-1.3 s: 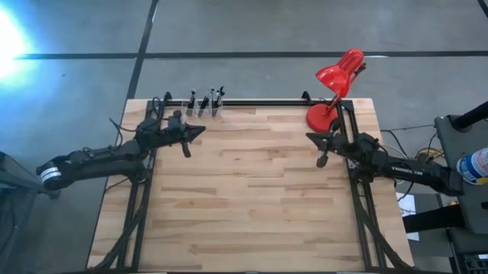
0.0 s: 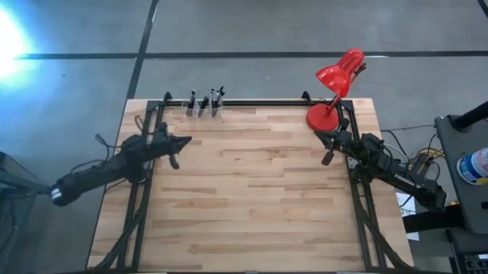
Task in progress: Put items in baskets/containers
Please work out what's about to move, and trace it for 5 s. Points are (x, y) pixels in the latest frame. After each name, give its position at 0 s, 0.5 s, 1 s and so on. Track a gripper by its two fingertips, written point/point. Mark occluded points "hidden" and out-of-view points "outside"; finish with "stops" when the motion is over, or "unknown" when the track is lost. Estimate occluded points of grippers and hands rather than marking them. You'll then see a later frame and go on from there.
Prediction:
robot's right gripper: (314, 132)/(314, 132) (312, 139)/(312, 139) (310, 138)/(310, 138) (308, 141)/(308, 141) stops

